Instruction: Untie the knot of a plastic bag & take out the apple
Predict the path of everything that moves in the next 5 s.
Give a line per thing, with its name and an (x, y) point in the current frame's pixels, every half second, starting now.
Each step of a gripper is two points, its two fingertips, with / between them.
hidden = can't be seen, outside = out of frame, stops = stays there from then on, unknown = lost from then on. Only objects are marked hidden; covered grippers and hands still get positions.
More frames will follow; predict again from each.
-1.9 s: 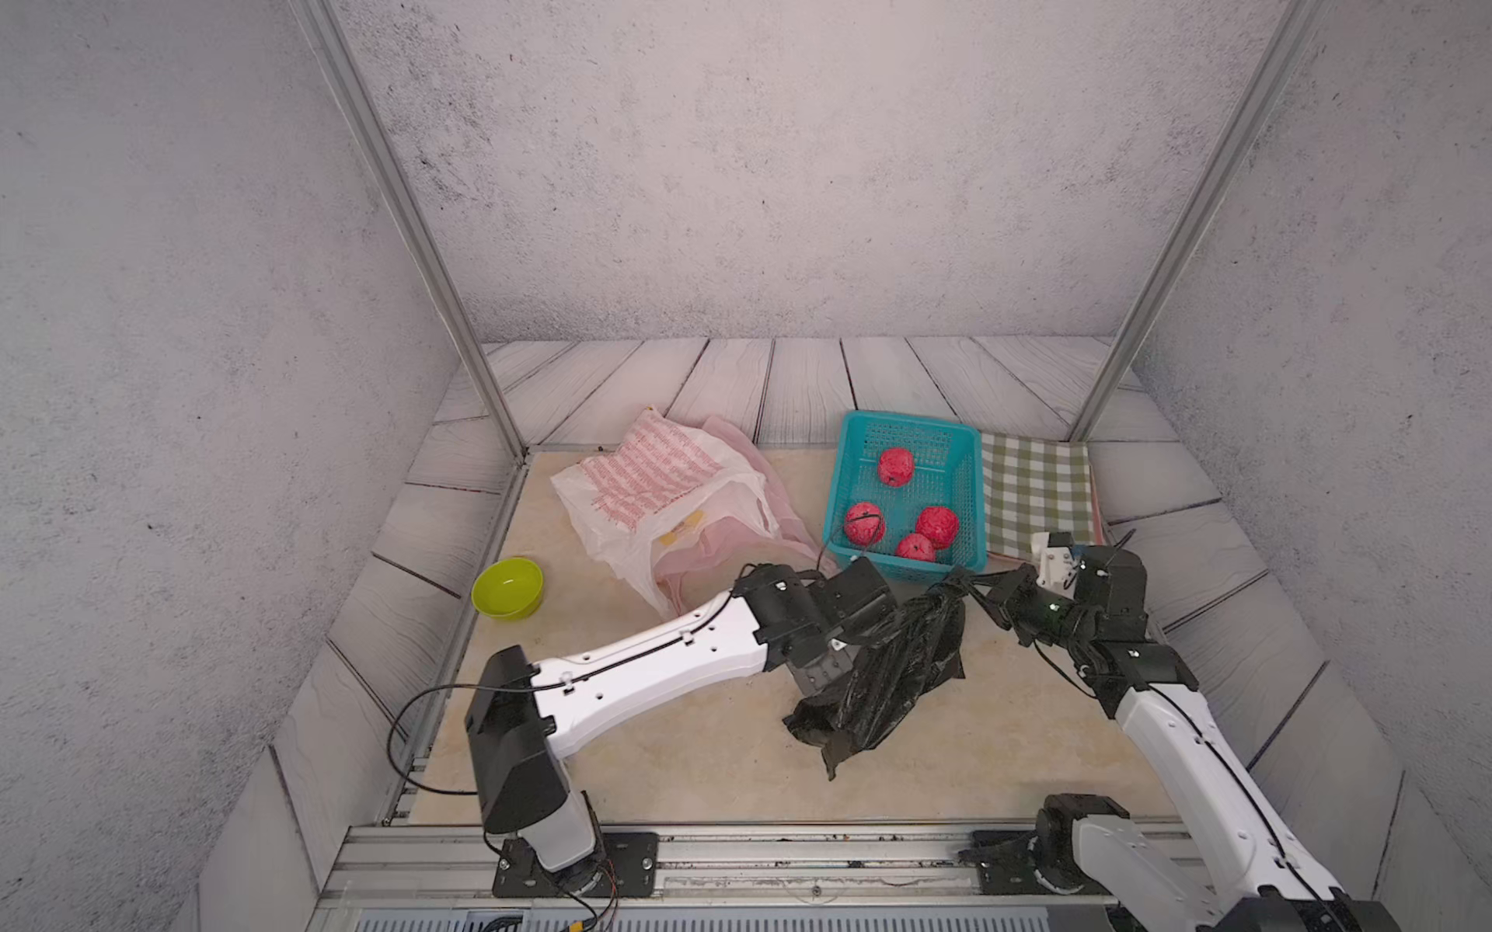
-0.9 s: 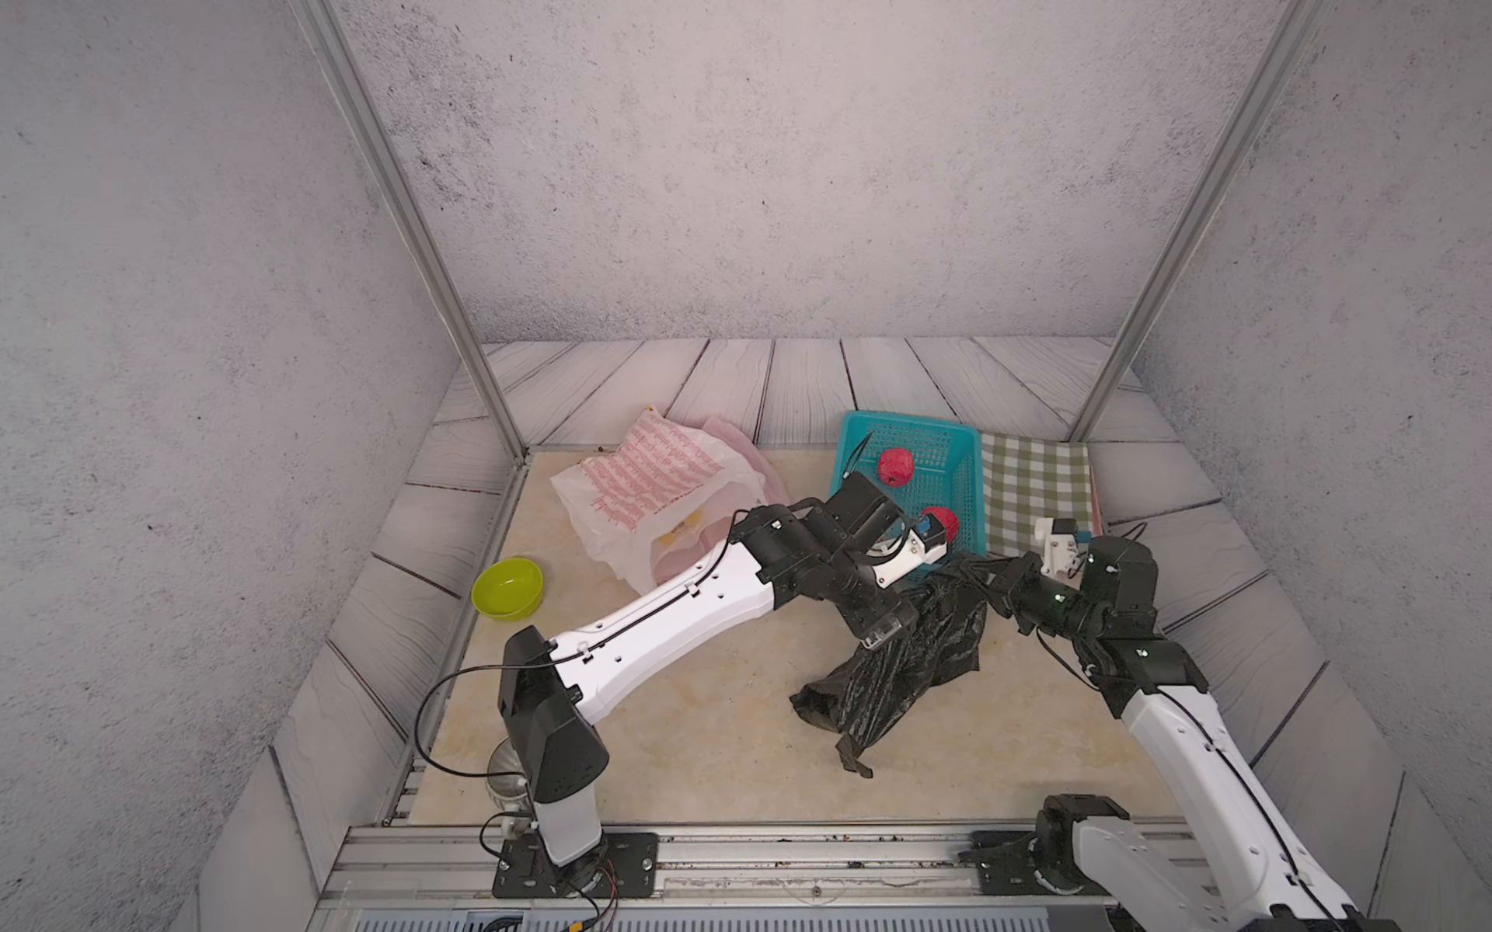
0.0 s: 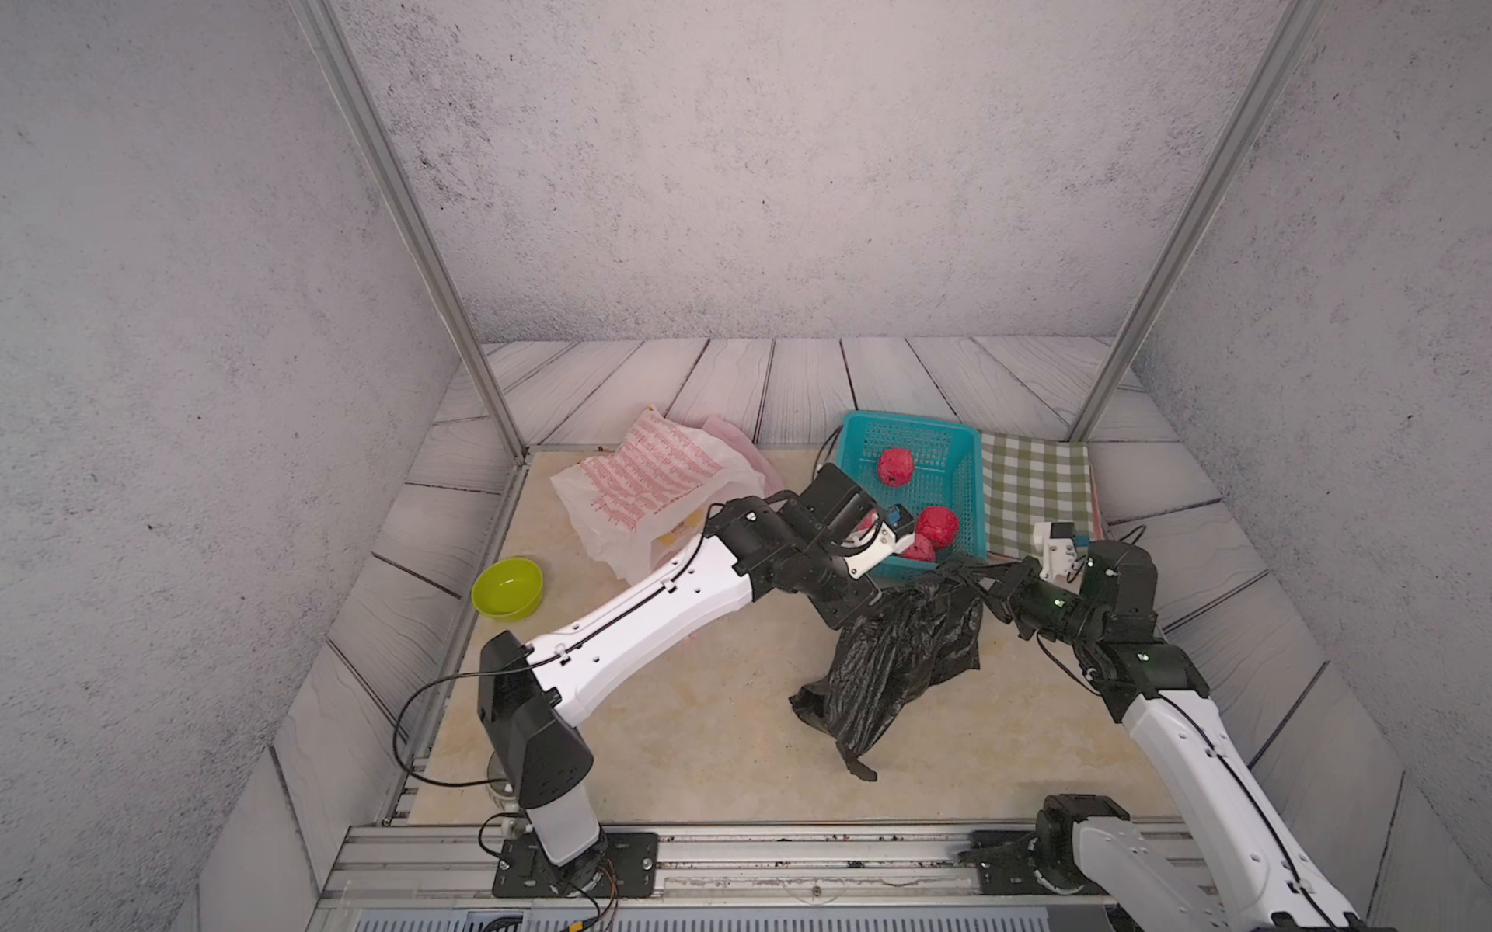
black plastic bag: (893, 657) (876, 596) (858, 561) (843, 620) (851, 629) (864, 644) (882, 655) (858, 621) (823, 577) (801, 594) (796, 659)
robot's left gripper: (862, 597)/(863, 598) (710, 508)/(712, 509) (678, 462)/(700, 475) (782, 584)/(817, 628) (834, 622)/(856, 674) (871, 571)/(898, 633) (867, 613)/(889, 666) (874, 622)/(875, 624) (778, 497)/(779, 498) (752, 479)/(754, 481) (801, 613)/(803, 614)
robot's right gripper: (962, 571)/(962, 571) (927, 522)/(927, 523) (868, 428)/(868, 428) (907, 614)/(907, 614) (917, 630)/(917, 630) (930, 617)/(930, 617) (933, 603)/(933, 603) (928, 601)/(929, 601) (861, 520)/(861, 521) (834, 503)/(834, 504) (912, 613)/(914, 613)

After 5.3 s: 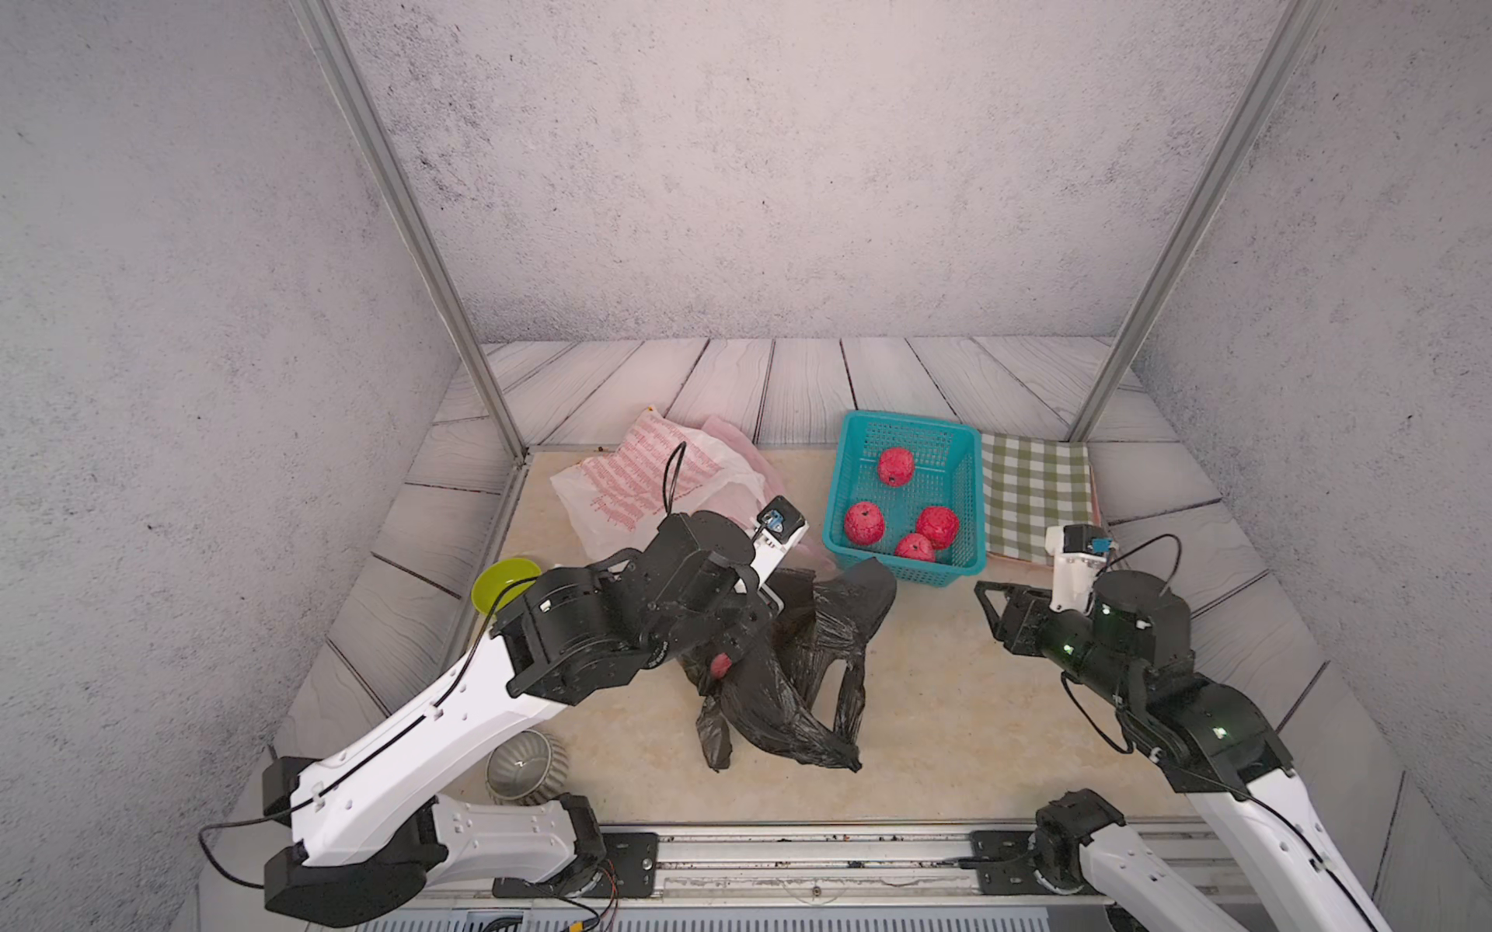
black plastic bag: (790, 659) (804, 667) (805, 673) (802, 679) (800, 685) (809, 685) (816, 686) (819, 687) (812, 683) (806, 679) (803, 669)
robot's left gripper: (768, 578)/(770, 580) (781, 610)/(782, 611) (780, 612)/(781, 613) (774, 616)/(775, 617) (772, 619)/(773, 621) (769, 634)/(770, 635) (785, 624)/(787, 626) (793, 615)/(794, 617) (788, 624)/(789, 626) (773, 623)/(774, 624) (743, 626)/(745, 627)
robot's right gripper: (975, 587)/(1001, 591) (912, 664)/(912, 663) (800, 716)/(801, 715) (775, 656)/(776, 655) (813, 685)/(814, 684) (845, 701)/(866, 690) (816, 747)/(816, 746) (789, 723)/(789, 722) (753, 686)/(779, 661) (723, 677)/(765, 644) (724, 643)/(762, 623)

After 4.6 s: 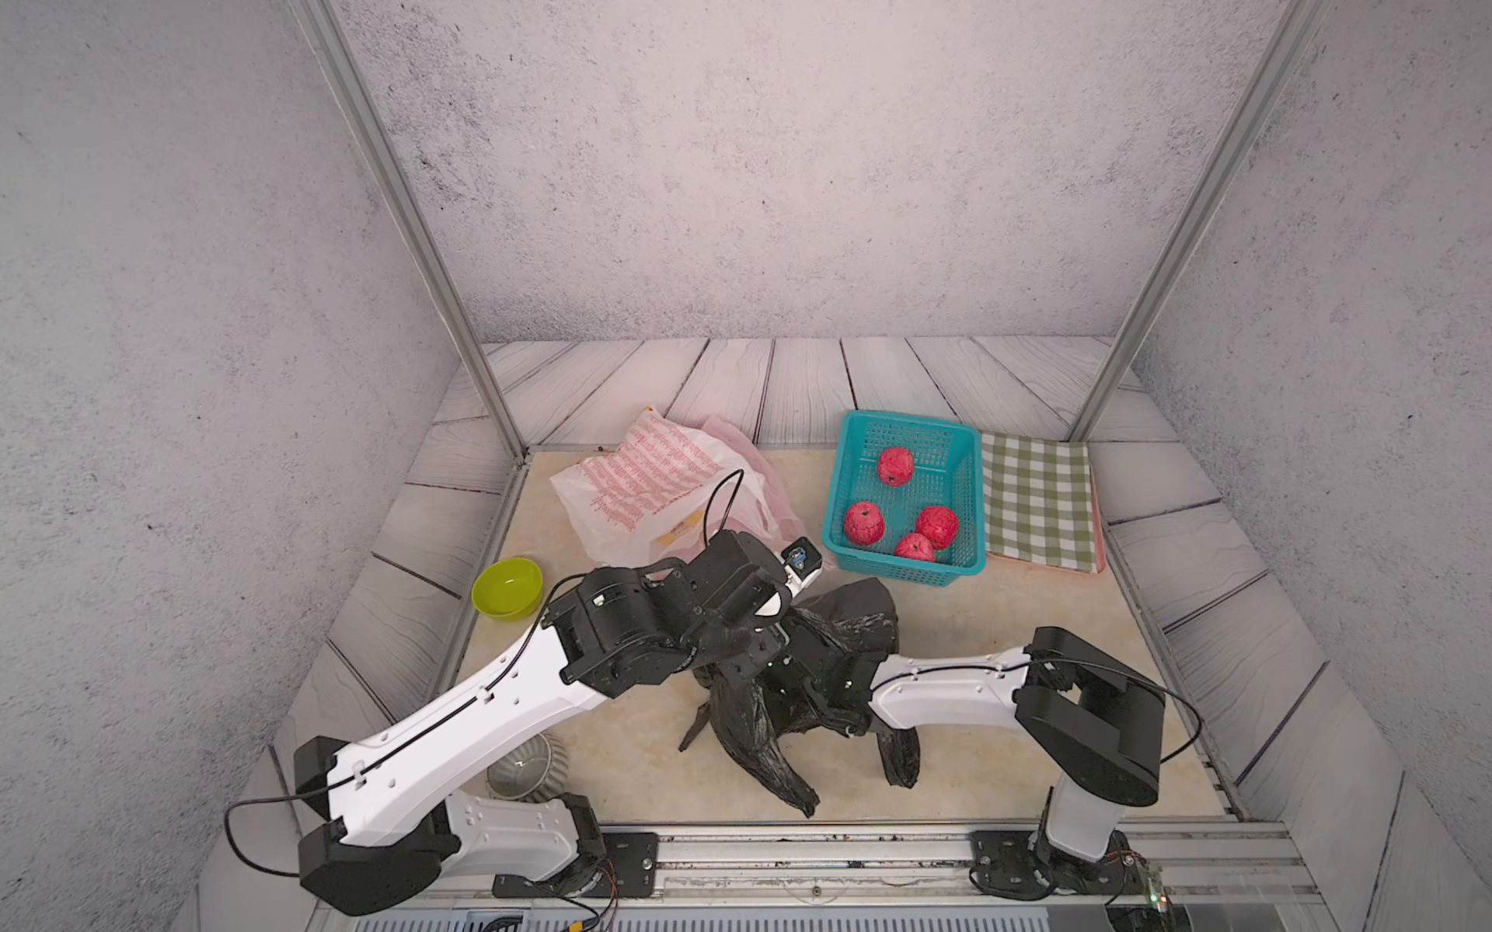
black plastic bag: (804, 678) (803, 666) (801, 658) (799, 662) (796, 661) (793, 657) (786, 649) (767, 634) (755, 628) (756, 633) (775, 654)
robot's left gripper: (766, 619)/(767, 621) (742, 627)/(744, 628) (734, 624)/(735, 625) (734, 622)/(735, 623) (722, 606)/(723, 607) (733, 598)/(734, 600) (728, 614)/(729, 616) stops
robot's right gripper: (722, 671)/(765, 639) (725, 643)/(761, 625) (761, 654)/(772, 649) (798, 674)/(811, 661) (763, 712)/(774, 700) (741, 660)/(765, 644) (707, 636)/(748, 614) (703, 628)/(747, 610) (676, 624)/(719, 601) (686, 614)/(695, 609) (752, 690)/(763, 677)

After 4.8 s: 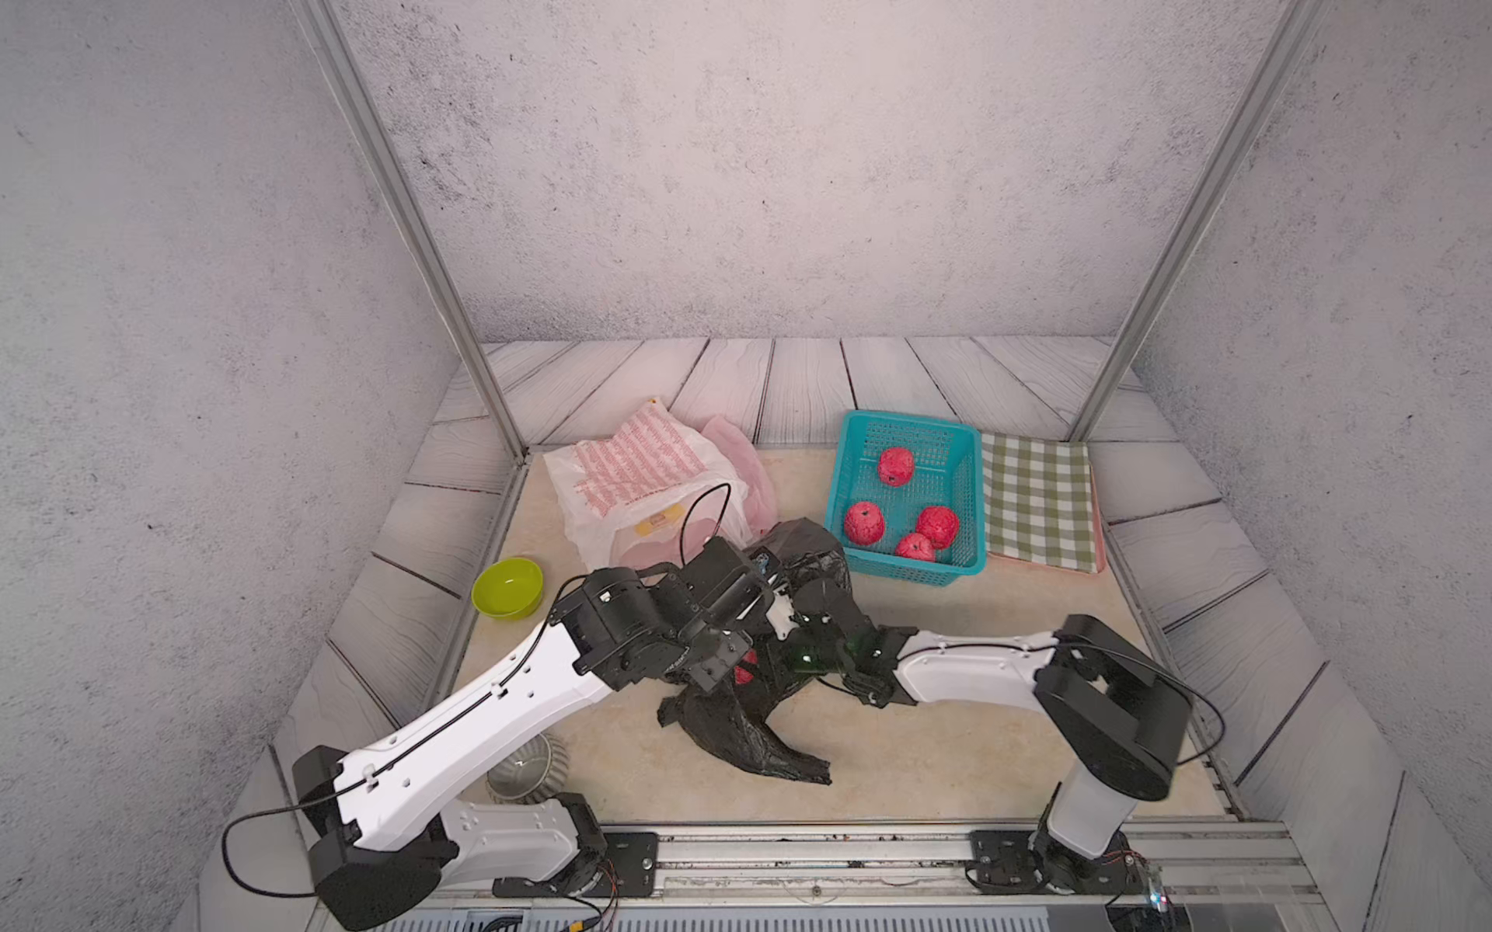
black plastic bag: (767, 652) (786, 656) (801, 661) (797, 668) (789, 668) (780, 666) (771, 666) (756, 675) (736, 684) stops
red apple: (741, 666) (842, 577) (921, 503) (907, 492) stops
robot's left gripper: (718, 630)/(719, 632) (745, 620)/(746, 622) (751, 623)/(753, 624) (703, 656)/(704, 657) (727, 633)/(728, 634) (734, 607)/(735, 608) (700, 633)/(701, 634) (662, 640)/(664, 641) (663, 660)/(664, 661) (661, 677)/(662, 678) (663, 674)/(665, 675)
robot's right gripper: (727, 657)/(740, 648) (837, 666)/(849, 650) (909, 497)/(933, 500) (895, 531)/(933, 528) (828, 705)/(829, 704) (748, 720)/(748, 719) (672, 688)/(696, 662) (675, 699)/(708, 664) (657, 676)/(693, 643) (653, 658)/(690, 628) (660, 670)/(693, 644)

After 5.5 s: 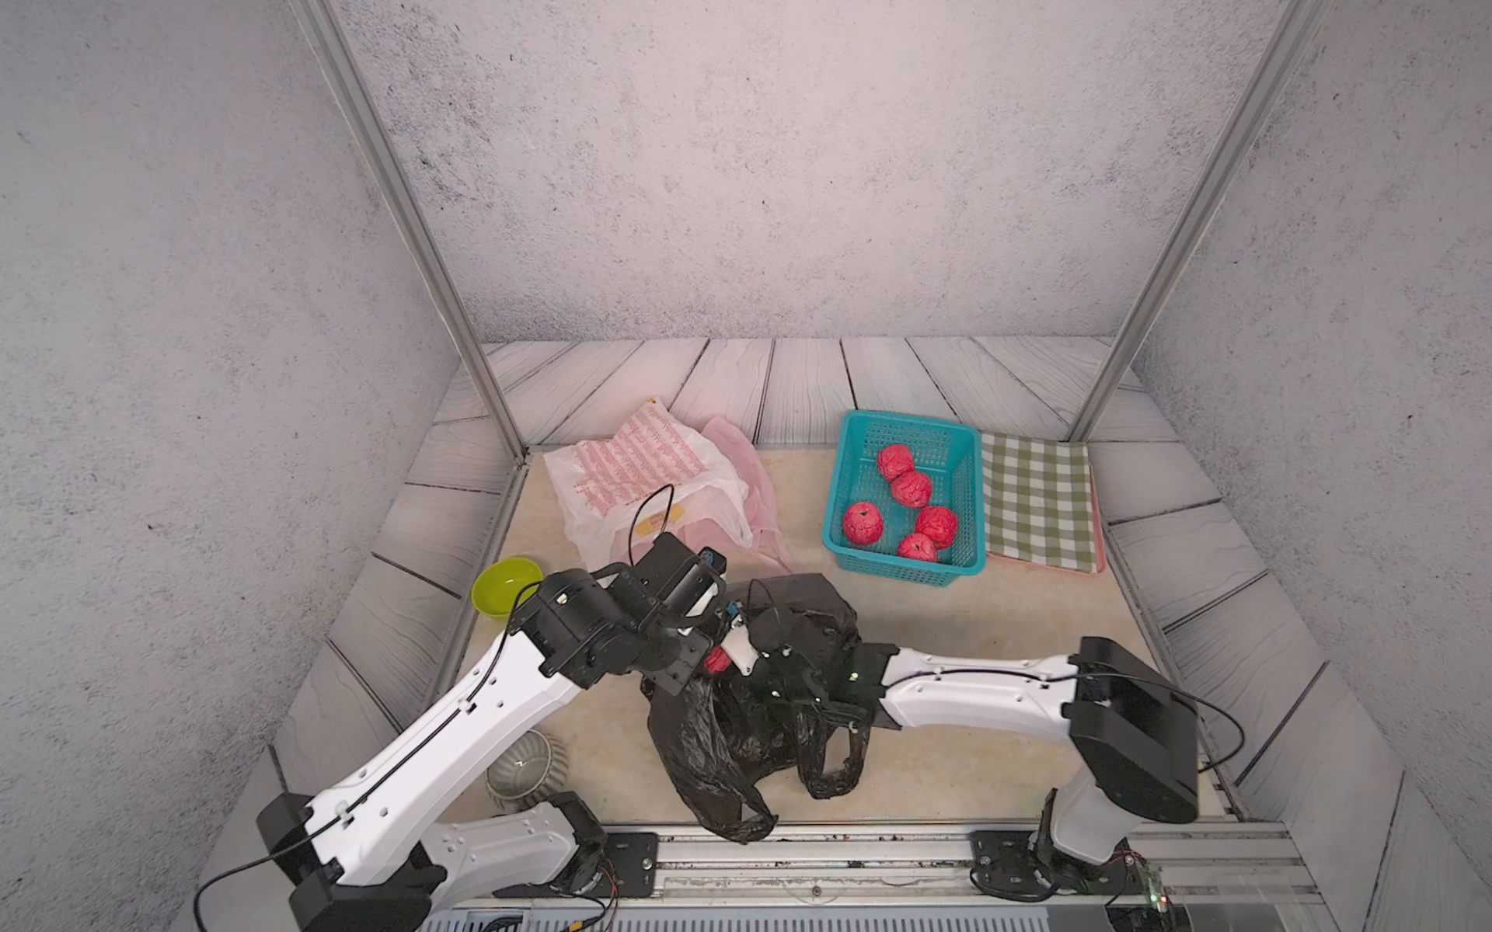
black plastic bag: (753, 694) (811, 727) (874, 666) (872, 694) (867, 658) (885, 668) (896, 695) (898, 719) (889, 722) (898, 734) (879, 757)
red apple: (716, 662) (800, 715) (865, 652) (853, 671) (881, 659) (903, 661) (899, 678) (896, 683) (896, 689) (904, 692) (886, 729)
robot's left gripper: (681, 648)/(682, 649) (706, 614)/(708, 615) (699, 628)/(748, 658) (803, 625)/(840, 640) (682, 569)/(739, 594) (733, 606)/(784, 604) (773, 496)/(769, 475) (833, 536)/(839, 525) (912, 633)/(920, 625) (893, 671)/(904, 675) (902, 690)/(913, 710)
robot's right gripper: (694, 696)/(717, 670) (776, 755)/(793, 723) (838, 671)/(867, 644) (824, 695)/(849, 665) (873, 670)/(906, 645) (887, 673)/(921, 650) (879, 690)/(912, 667) (877, 695)/(908, 671) (877, 711)/(902, 681) (872, 712)/(894, 679) (859, 757)/(870, 717)

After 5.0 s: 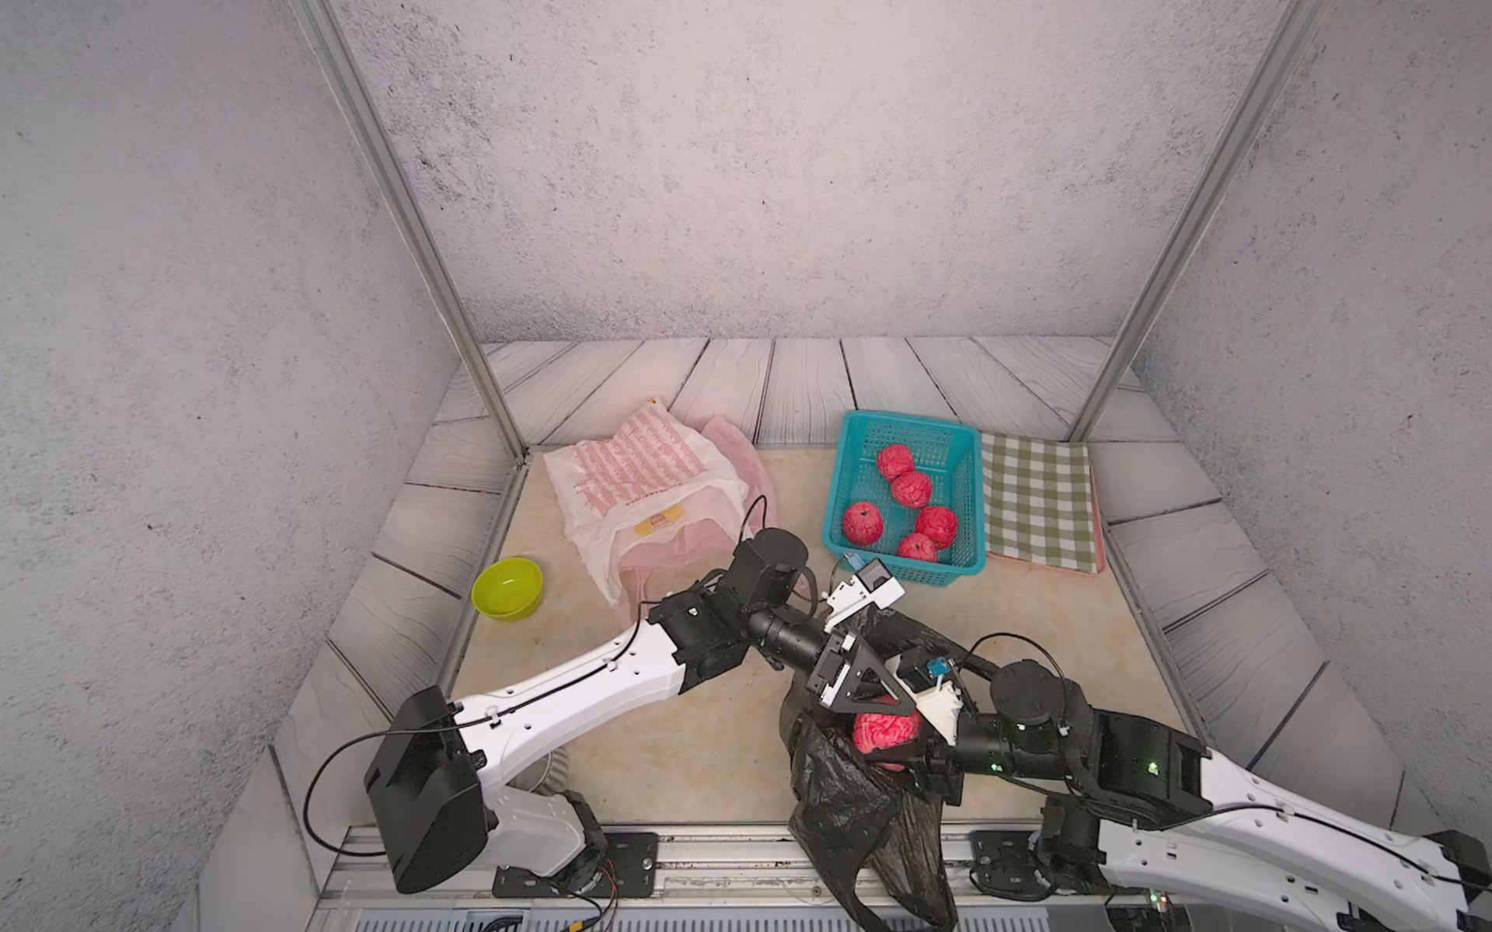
black plastic bag: (879, 757) (879, 771) (881, 776) (888, 776) (869, 765) (851, 754) (807, 720) (745, 679) (709, 666) (687, 666) (664, 666)
red apple: (886, 729) (902, 722) (902, 720) (900, 729) (909, 633) (918, 538) (902, 468) (898, 459) hidden hidden (898, 464)
red apple: (863, 522) (863, 522) (863, 522) (863, 522) (863, 522) (863, 522) (863, 522) (863, 527) (869, 528) (886, 515) (902, 501)
robot's left gripper: (902, 690)/(913, 710) (906, 702)/(915, 730) (904, 711)/(917, 737) (918, 698)/(919, 700) (881, 680)/(891, 687) (811, 632)/(833, 637) (702, 594)/(726, 595) (679, 523)/(734, 520) (687, 466)/(741, 467) (698, 611)/(743, 600) (692, 614)/(735, 602)
robot's right gripper: (859, 757)/(870, 717) (866, 757)/(876, 715) (866, 755)/(876, 712) (871, 761)/(883, 717) (878, 731)/(896, 692) (889, 654)/(913, 621) (888, 475)/(922, 480) (874, 466)/(912, 472) (871, 464)/(923, 468) (791, 528)/(826, 517) (687, 569)/(696, 567)

